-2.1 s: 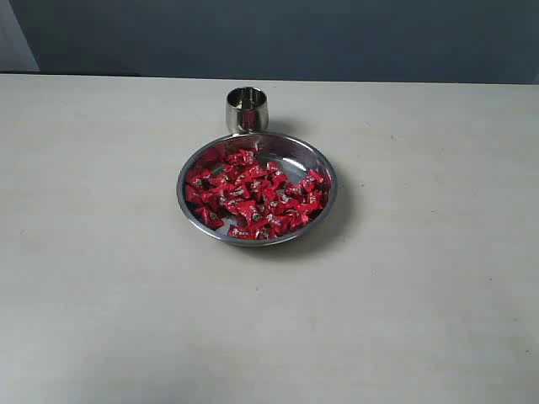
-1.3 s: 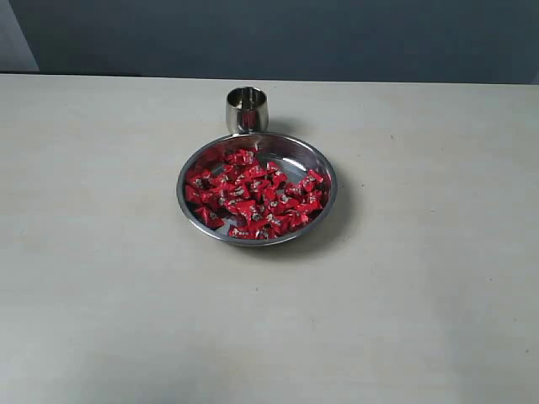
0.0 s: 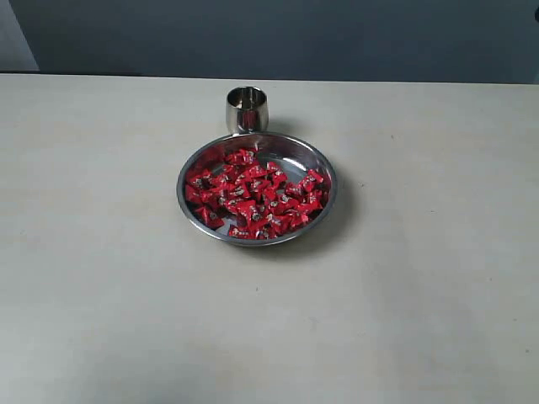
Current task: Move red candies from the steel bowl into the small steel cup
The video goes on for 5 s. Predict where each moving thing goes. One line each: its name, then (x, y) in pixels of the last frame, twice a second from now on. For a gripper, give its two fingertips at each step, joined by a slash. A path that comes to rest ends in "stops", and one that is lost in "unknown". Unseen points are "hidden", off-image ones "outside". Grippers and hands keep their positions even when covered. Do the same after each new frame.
red wrapped candy: (257, 224) (257, 224) (257, 224) (257, 224) (257, 224) (257, 224) (257, 223) (256, 221) (255, 220) (253, 219) (249, 217)
robot's right gripper: outside (350, 131)/(350, 131) (229, 210)/(248, 197) (235, 228)/(254, 215) (237, 216)/(249, 208) (244, 211)/(244, 211) (231, 217)/(254, 201) (245, 212)/(245, 212) (234, 204)/(249, 194) (241, 223)/(259, 209) (241, 226)/(259, 212)

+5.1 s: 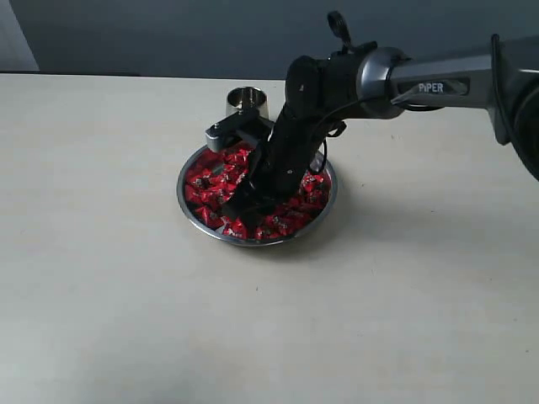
red wrapped candy: (248, 216) (243, 165) (238, 114) hidden (248, 98) hidden hidden hidden hidden hidden hidden
red wrapped candy: (292, 190) (292, 190) (292, 190) (292, 190) (292, 190) (292, 190) (292, 190) (285, 189) (269, 151) (253, 113) (247, 95)
robot's right gripper: (241, 225)/(258, 212) (247, 209)/(247, 209) (227, 98)/(228, 98) (247, 61)/(247, 61) (231, 72)/(252, 67) (230, 127)/(250, 118) (275, 200)/(291, 188) (280, 202)/(296, 189) (284, 183)/(284, 183) (254, 103)/(254, 103) (244, 74)/(244, 74)

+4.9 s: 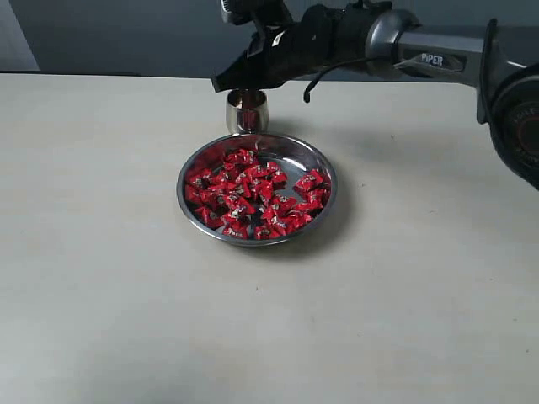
red wrapped candy: (262, 189) (262, 189) (262, 189) hidden (247, 182) (243, 163) hidden (246, 101) hidden hidden hidden
red wrapped candy: (276, 175) (276, 175) (276, 175) hidden hidden (276, 175) (276, 175) (276, 175) (276, 175) hidden (255, 114)
robot's right gripper: (244, 74)/(244, 74) (240, 66)/(252, 63) (249, 155)/(269, 149) (247, 205)/(267, 198) (257, 195)/(258, 195) (249, 146)/(249, 146) (241, 67)/(241, 67) (246, 87)/(261, 83) (251, 139)/(273, 131) (263, 175)/(283, 166) (276, 174)/(277, 174)

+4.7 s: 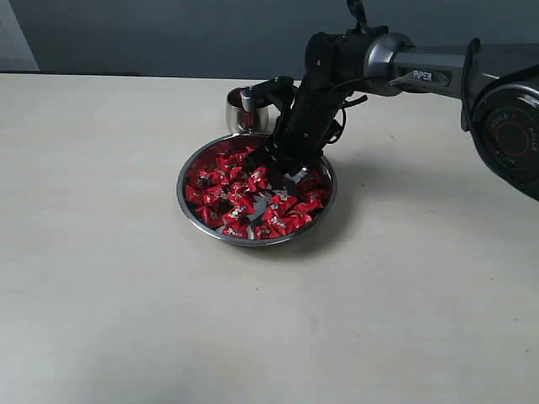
red wrapped candy: hidden (255, 114) (246, 96) (246, 98) (247, 100) (247, 102) hidden hidden hidden hidden hidden
red wrapped candy: (259, 178) (260, 179) (260, 179) (260, 179) (260, 179) (259, 173) (253, 142) (246, 110) (245, 95) (248, 100) (248, 100)
robot's right gripper: (266, 182)/(286, 173) (264, 117)/(265, 117) (254, 81)/(255, 80) (238, 72)/(251, 70) (238, 117)/(259, 115) (247, 172)/(267, 169) (253, 184)/(260, 182) (253, 149)/(253, 149) (244, 78)/(244, 78) (243, 87)/(265, 85) (239, 130)/(261, 128)

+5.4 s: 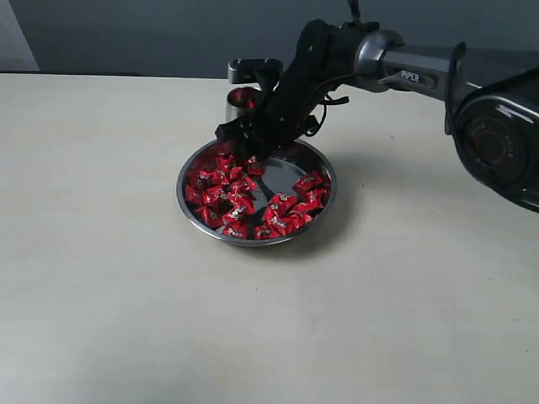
red wrapped candy: (252, 155) (244, 157) (245, 123) (246, 80) (253, 101) hidden hidden hidden hidden (253, 101) hidden
red wrapped candy: (242, 184) (242, 184) (242, 184) (242, 184) (242, 184) (242, 184) (238, 180) (236, 151) (239, 120) (243, 100) (246, 101)
robot's right gripper: (235, 160)/(256, 157) (251, 168)/(252, 168) (248, 133)/(249, 133) (244, 77)/(245, 77) (241, 90)/(264, 87) (236, 158)/(256, 154) (234, 196)/(254, 193) (248, 175)/(248, 175) (242, 89)/(242, 89) (246, 93)/(246, 93) (253, 100)/(272, 98)

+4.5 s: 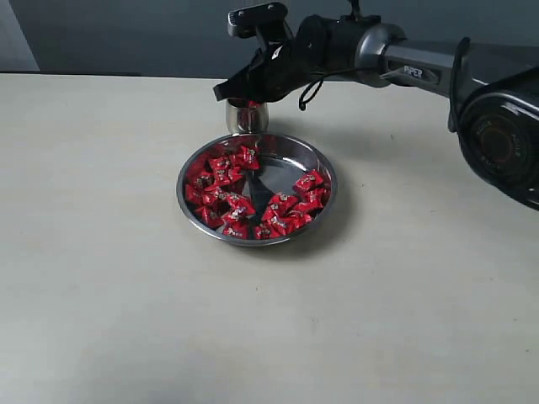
red wrapped candy: (241, 205) (241, 205) (241, 205) (241, 205) hidden hidden hidden (241, 202) (239, 200) (234, 189) (231, 157)
robot's right gripper: (246, 93)/(246, 93) (253, 100)/(272, 98) (256, 86)/(275, 82) (239, 175)/(256, 173) (226, 214)/(242, 210) (231, 215)/(247, 210) (238, 213)/(238, 212) (232, 179)/(232, 179) (223, 193)/(246, 186) (237, 198)/(240, 197) (230, 123)/(230, 122)

